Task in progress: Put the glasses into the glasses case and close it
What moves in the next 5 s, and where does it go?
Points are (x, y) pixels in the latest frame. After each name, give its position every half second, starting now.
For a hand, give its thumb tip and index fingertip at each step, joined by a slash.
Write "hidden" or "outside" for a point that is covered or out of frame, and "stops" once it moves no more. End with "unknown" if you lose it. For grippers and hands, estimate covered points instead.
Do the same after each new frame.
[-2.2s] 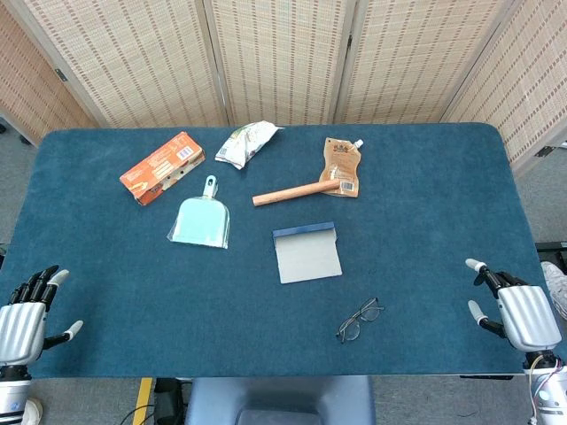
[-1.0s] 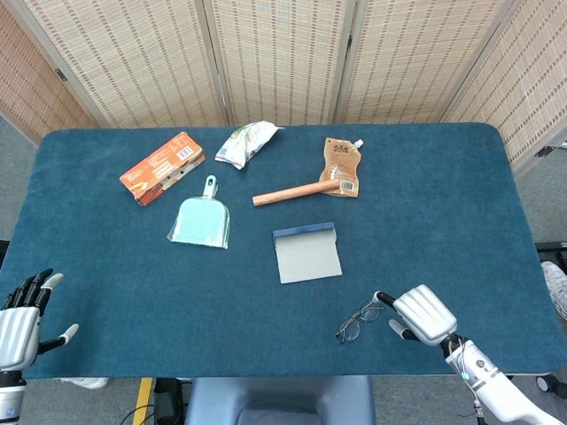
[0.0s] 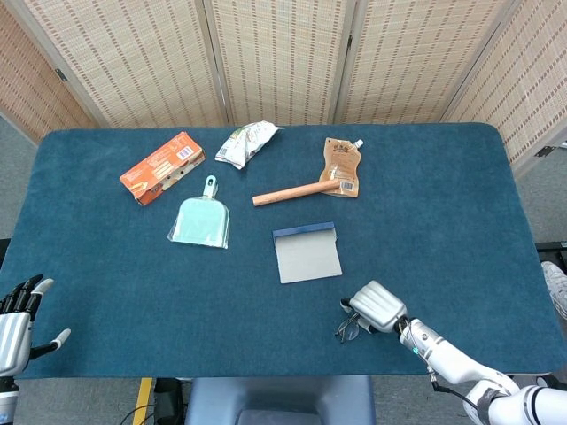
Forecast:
thin-framed glasses: (359, 321) (358, 319) (348, 300) (326, 274) (308, 258) (307, 256) (306, 252) (306, 247) (306, 244) (307, 244) (302, 243)
left robot hand: (68, 331)/(51, 282) (68, 331)/(51, 282) (69, 330)/(52, 281) (67, 331)/(50, 281) (63, 332)/(45, 282) (65, 332)/(48, 282) (62, 334)/(44, 284) (57, 336)/(39, 286) stops
right robot hand: (359, 321)/(345, 308) (357, 318)/(348, 309) (349, 300)/(343, 292) (328, 274)/(324, 265) (315, 264)/(303, 241) (315, 270)/(290, 223) (309, 265)/(283, 215) (302, 257)/(278, 207) (314, 258)/(287, 206) (337, 255)/(312, 203) (327, 247)/(306, 200)

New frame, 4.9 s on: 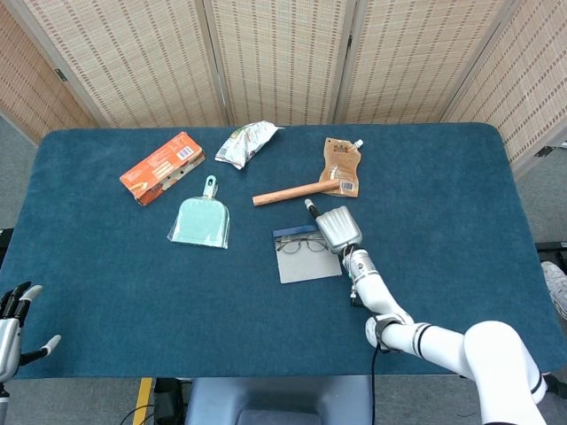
thin-framed glasses: (303, 243) (301, 242) (300, 242) (301, 242) (301, 241) (298, 239) (293, 234) (290, 233) (291, 236) (300, 255) (323, 277)
blue folding glasses case: (307, 253) (307, 253) (307, 253) (307, 253) (306, 253) (303, 250) (297, 242) (293, 237) (295, 238) (304, 255) (326, 275)
right robot hand: (330, 249)/(307, 201) (325, 247)/(302, 198) (332, 264)/(315, 225) (337, 276)/(324, 246) (337, 279)/(324, 250) (332, 276)/(320, 248) (322, 267)/(311, 245) (305, 261)/(295, 242) (305, 258)/(298, 241) (322, 270)/(315, 254) (345, 284)/(336, 269)

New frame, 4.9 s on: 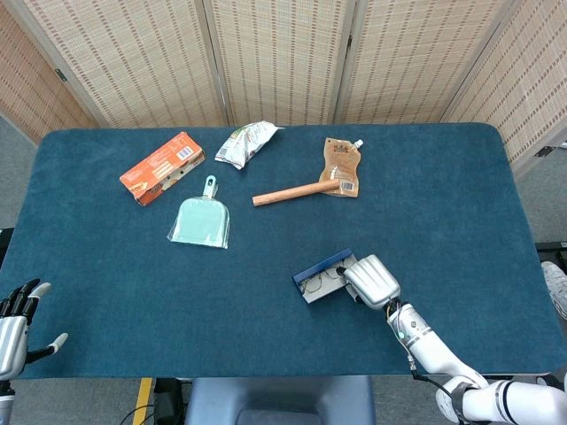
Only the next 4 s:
blue folding glasses case: (327, 275) (321, 275) (316, 274) (316, 274) (316, 274) (316, 273) (315, 267) (314, 262) (314, 262)
right robot hand: (347, 286)/(338, 271) (335, 277)/(325, 261) (324, 270)/(311, 249) (323, 264)/(299, 229) (332, 266)/(306, 228) (343, 286)/(312, 246) (330, 274)/(310, 247) (330, 267)/(302, 228) (372, 261)/(353, 213)

